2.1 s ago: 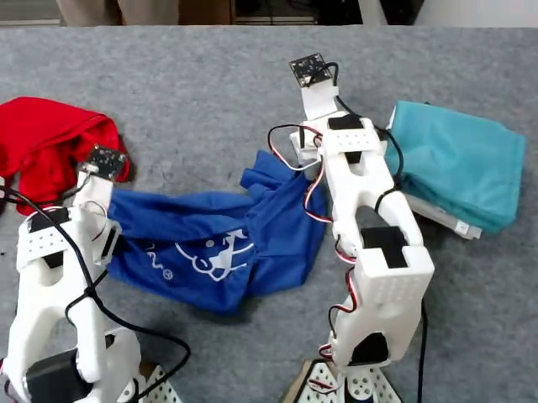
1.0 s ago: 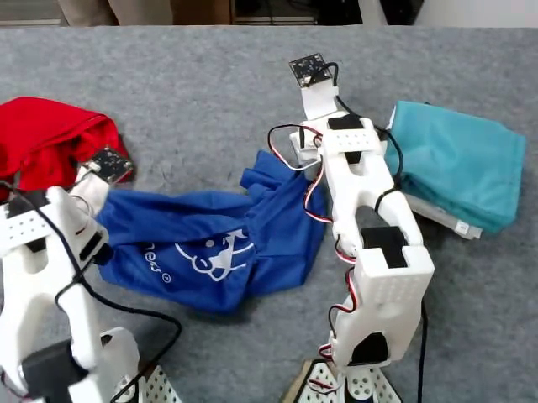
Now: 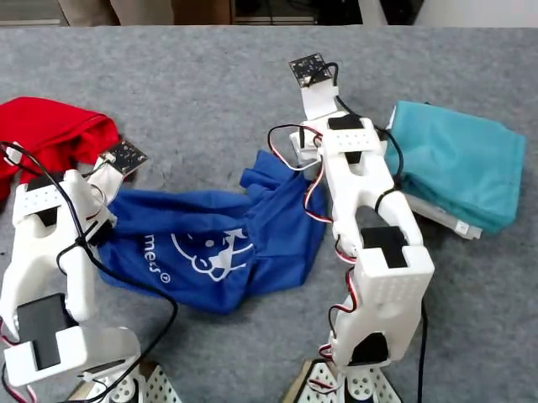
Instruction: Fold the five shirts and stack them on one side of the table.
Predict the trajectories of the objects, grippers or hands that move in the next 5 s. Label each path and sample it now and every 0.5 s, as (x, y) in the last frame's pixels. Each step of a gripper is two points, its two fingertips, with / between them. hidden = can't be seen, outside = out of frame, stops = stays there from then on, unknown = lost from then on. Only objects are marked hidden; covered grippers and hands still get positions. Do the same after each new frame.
blue printed T-shirt: (222, 235) (219, 233) (208, 230) (204, 231) (205, 235) (206, 239) stops
left gripper: (92, 238)/(97, 242) (86, 220)/(91, 224) (72, 174)/(77, 177) (76, 165)/(82, 167) (76, 174)/(82, 174) (76, 182)/(82, 181) (76, 189)/(82, 187) stops
right gripper: (317, 178)/(325, 176) (317, 176)/(326, 174) (311, 172)/(321, 168) (288, 201)/(299, 193) (302, 231)/(312, 225) (316, 262)/(325, 256) (321, 280)/(329, 274) (289, 250)/(298, 243) (258, 219)/(267, 213) (276, 220)/(285, 212) (297, 222)/(306, 214)

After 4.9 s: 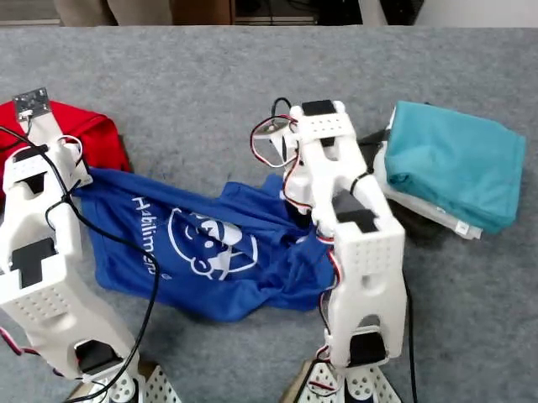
blue printed T-shirt: (207, 239) (207, 239) (207, 239) (207, 239) (207, 239) (207, 239) (207, 239) (207, 239) (207, 239) (209, 232) (215, 212)
left gripper: (76, 189)/(82, 187) (76, 189)/(82, 187) (76, 189)/(82, 187) (76, 189)/(82, 187) (76, 189)/(82, 187) (76, 189)/(82, 187) (76, 189)/(82, 187) (76, 189)/(82, 187) (76, 189)/(82, 187) (76, 177)/(82, 175) (76, 146)/(83, 144)
right gripper: (301, 227)/(309, 218) (281, 204)/(294, 195) (261, 181)/(278, 172) (262, 190)/(282, 176) (272, 196)/(289, 183) (271, 196)/(286, 184) (271, 196)/(284, 185) (270, 196)/(282, 187) (273, 196)/(280, 190) (282, 171)/(288, 167) (301, 110)/(308, 105)

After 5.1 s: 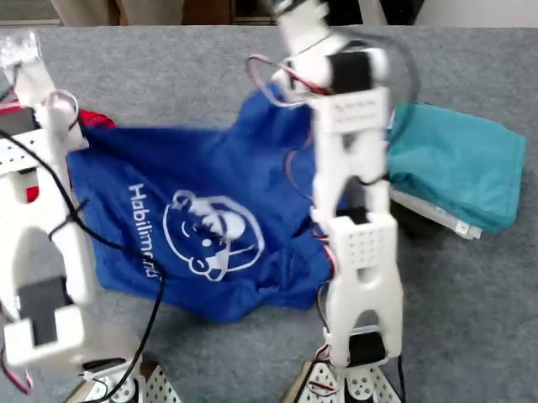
blue printed T-shirt: (216, 208) (244, 147) (303, 155) (303, 214) (262, 193) (243, 183) (239, 181) (235, 179) (229, 165) (232, 173) (239, 188)
left gripper: (77, 140)/(83, 138) (46, 94)/(55, 92) (0, 111)/(4, 107) (0, 195)/(3, 191) (7, 180)/(15, 176) (25, 173)/(34, 170) (49, 171)/(57, 168) (73, 168)/(81, 167) (72, 136)/(79, 134) (78, 153)/(85, 151) (98, 200)/(105, 199)
right gripper: (304, 97)/(312, 92) (390, 3)/(403, 0) (498, 3)/(519, 4) (536, 139)/(536, 126) (449, 40)/(462, 36) (393, 12)/(408, 11) (357, 31)/(369, 29) (321, 51)/(331, 47) (299, 27)/(307, 22) (299, 44)/(307, 39) (317, 82)/(324, 77)

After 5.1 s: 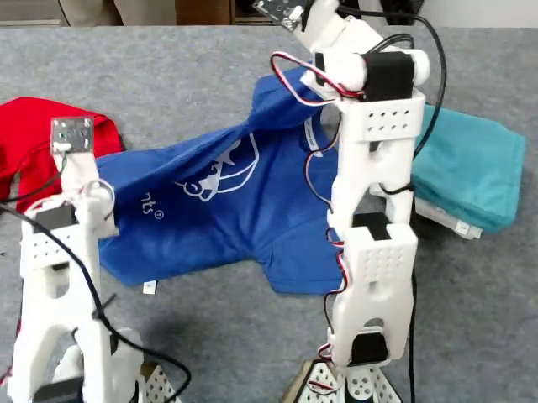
blue printed T-shirt: (240, 191) (242, 199) (243, 207) (244, 211) stops
left gripper: (103, 211)/(109, 210) (106, 229)/(113, 229) (110, 248)/(116, 248) (110, 263)/(118, 263) (113, 275)/(122, 276) (100, 260)/(115, 257) (83, 229)/(106, 222) (101, 214)/(125, 203) (98, 210)/(119, 200) stops
right gripper: (321, 90)/(329, 85) (334, 147)/(342, 141) (348, 203)/(355, 198) (353, 241)/(360, 236) (352, 260)/(360, 254) (348, 254)/(361, 245) (340, 238)/(359, 223) (313, 254)/(330, 238) (306, 248)/(322, 234) (300, 245)/(315, 233) (297, 264)/(311, 253)

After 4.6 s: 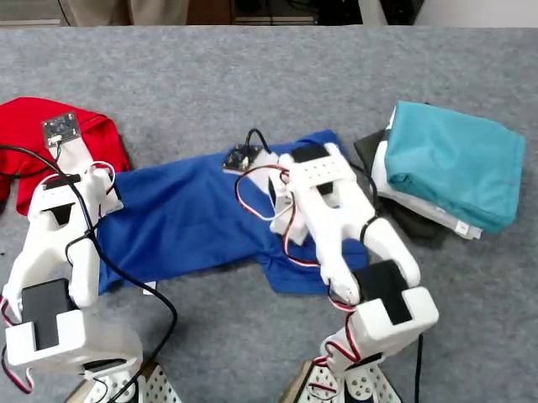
left gripper: (97, 208)/(117, 199) (97, 208)/(117, 199) (97, 208)/(117, 199) (97, 208)/(117, 199) (95, 203)/(111, 195) (90, 195)/(101, 189) (80, 183)/(89, 179) (85, 183)/(93, 179) (97, 190)/(105, 186) (88, 190)/(96, 186) (78, 205)/(89, 199)
right gripper: (298, 244)/(313, 233) (297, 272)/(310, 261) (296, 270)/(309, 259) (297, 258)/(309, 247) (310, 196)/(321, 187) (321, 161)/(331, 153) (328, 156)/(336, 150) (327, 154)/(336, 147) (326, 156)/(334, 150) (340, 139)/(349, 132) (337, 175)/(348, 165)

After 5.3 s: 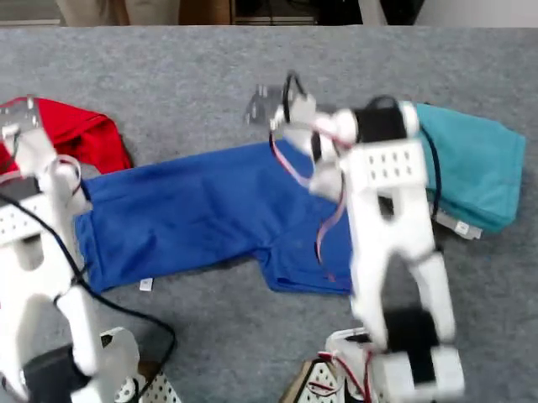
blue printed T-shirt: (233, 211) (233, 211) (233, 211) (232, 210) (228, 209) (223, 207) (219, 206) stops
left gripper: (73, 213)/(86, 207) (77, 248)/(88, 240) (81, 252)/(92, 243) (81, 252)/(92, 243) (81, 252)/(92, 243) (81, 252)/(92, 243) (81, 252)/(92, 243) (81, 252)/(92, 243) (79, 251)/(91, 240) (66, 237)/(81, 217) (69, 251)/(95, 236)
right gripper: (335, 199)/(346, 186) (331, 301)/(335, 275) (324, 304)/(324, 279) (318, 287)/(318, 277) (312, 258)/(311, 252) (303, 219)/(302, 213) (294, 180)/(293, 173) (300, 180)/(299, 160) (315, 212)/(322, 192) (328, 183)/(348, 170) (329, 179)/(355, 169)

